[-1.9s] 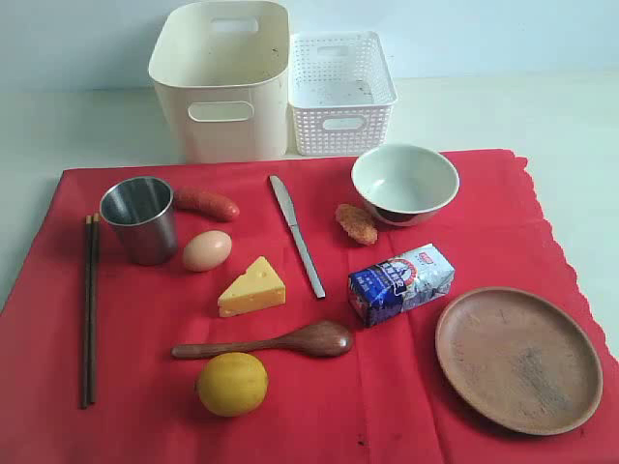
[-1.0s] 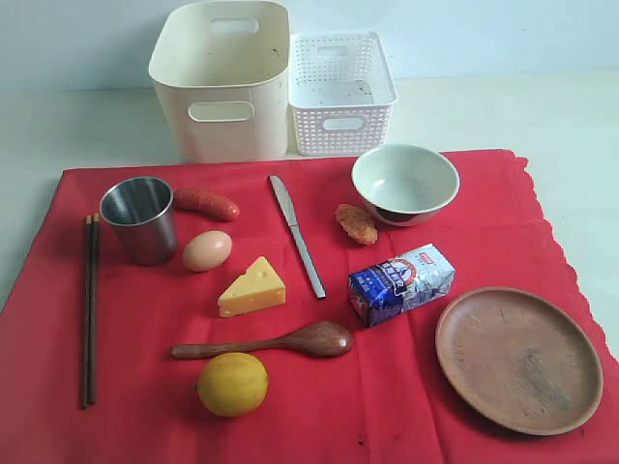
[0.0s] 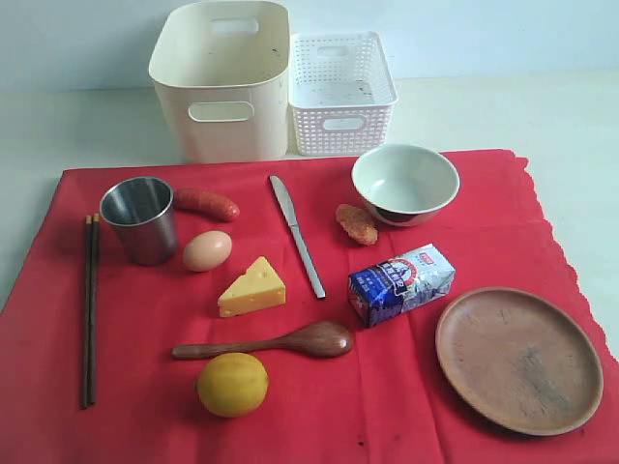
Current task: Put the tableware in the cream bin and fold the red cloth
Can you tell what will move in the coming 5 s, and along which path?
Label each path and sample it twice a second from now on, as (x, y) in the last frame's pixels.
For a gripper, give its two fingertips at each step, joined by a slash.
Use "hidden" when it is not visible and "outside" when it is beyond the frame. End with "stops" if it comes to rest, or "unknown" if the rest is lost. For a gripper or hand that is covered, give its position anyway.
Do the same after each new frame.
brown egg: (207, 250) (207, 250) (207, 250) (207, 250) (207, 250) (207, 250) (206, 247) (201, 233) (274, 117) (335, 77) hidden
robot's right gripper: outside outside (406, 70)/(407, 70) (257, 171)/(258, 171) (186, 229)/(210, 189) (188, 271)/(212, 222) (200, 271)/(216, 233) (201, 270)/(214, 229) (257, 149)/(280, 116) (328, 76)/(363, 56) (338, 92)/(373, 74)

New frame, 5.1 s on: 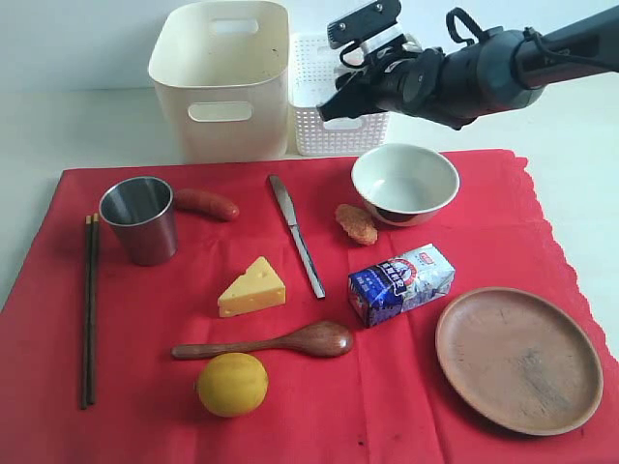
red sausage: (206, 203) (206, 203) (206, 203) (206, 203) (206, 203) (206, 203) (206, 204) (205, 207) (211, 200) (230, 181) (310, 84)
robot's right gripper: (339, 91)/(373, 74) (338, 91)/(376, 74) (334, 84)/(373, 67) (310, 67)/(349, 46) (243, 136)/(270, 104) (200, 193)/(226, 158) (197, 230)/(219, 196) (203, 224)/(217, 202) (201, 221)/(215, 199) (215, 171)/(228, 149) (301, 64)/(321, 51)

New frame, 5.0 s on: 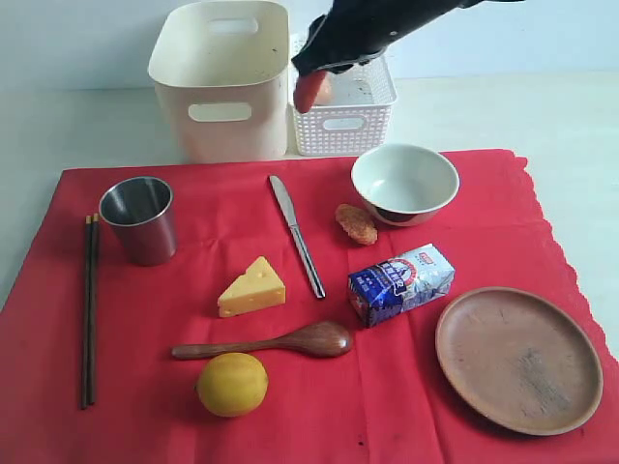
brown egg: (319, 89) (321, 89) (321, 89) (321, 89) (321, 89) hidden hidden hidden hidden (330, 76) hidden
red sausage: (310, 84) (366, 82) (374, 93) (366, 109) (349, 110) hidden hidden hidden hidden hidden hidden
yellow cheese wedge: (252, 289) (252, 289) (252, 289) (252, 289) (252, 289) (252, 289) (252, 289) (251, 288) (249, 286) (246, 281) (239, 267)
robot's right gripper: (301, 64)/(321, 51) (359, 65)/(382, 57) (368, 72)/(390, 66) (345, 73)/(395, 61) (321, 56)/(368, 36) (261, 177)/(274, 155) (244, 287)/(248, 229) (253, 300)/(253, 243) (256, 308)/(257, 259) (252, 299)/(254, 257) (251, 298)/(253, 255)

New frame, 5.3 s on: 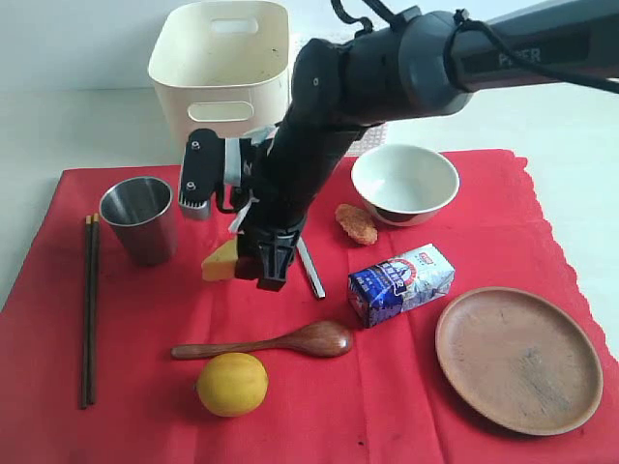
yellow cheese wedge: (235, 258) (227, 190) (291, 109) (317, 46) (341, 42) (347, 78) (347, 112) (341, 109) (341, 109) hidden hidden
robot's right gripper: (243, 277)/(245, 234) (234, 212)/(245, 168) (297, 119)/(325, 88) (310, 69)/(343, 40) (339, 58)/(375, 37) (347, 63)/(385, 49) (336, 65)/(390, 43) (323, 48)/(376, 20) (329, 73)/(329, 72) (281, 151)/(281, 151) (228, 283)/(228, 256)

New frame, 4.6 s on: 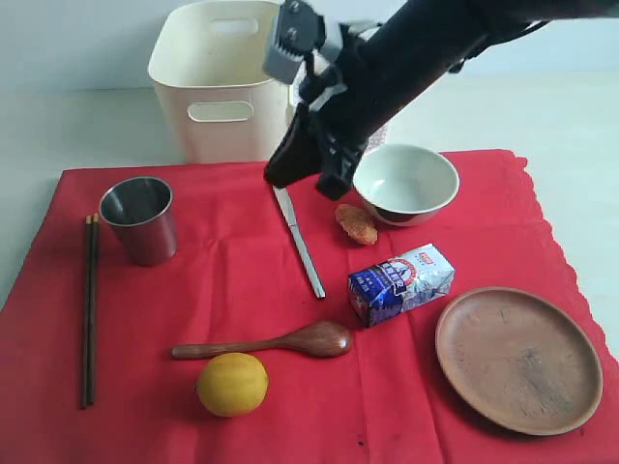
yellow lemon: (232, 385) (232, 385) (231, 386) (229, 391) (226, 390) (228, 336) (272, 248) (316, 159) (360, 71) (355, 77) (353, 90)
robot's right gripper: (268, 180)/(268, 180) (223, 311)/(222, 266) (234, 398)/(223, 327) (225, 410)/(227, 342) (229, 427)/(224, 371) (232, 378)/(223, 322) (255, 283)/(255, 234) (290, 172)/(307, 132) (338, 95)/(371, 70) (333, 87)/(367, 66) (332, 93)/(367, 79)

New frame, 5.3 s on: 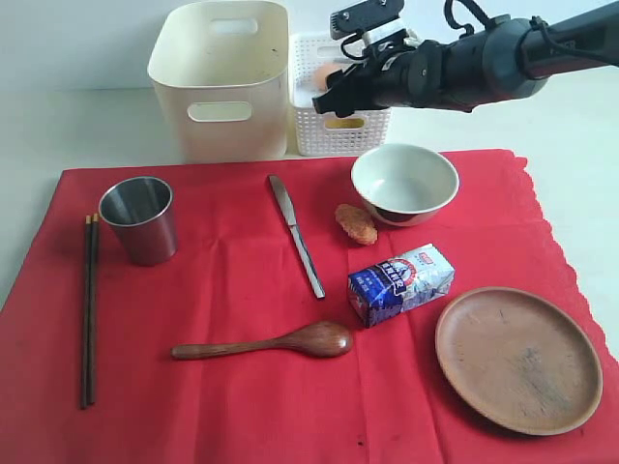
robot's right gripper: (328, 93)/(372, 76) (326, 96)/(374, 82) (326, 53)/(362, 44) (363, 69)/(364, 69) (306, 162)/(306, 162) (374, 289)/(401, 237) (388, 314)/(398, 257) (381, 320)/(386, 264) (385, 318)/(389, 265) (388, 289)/(391, 259) (393, 282)/(396, 253)

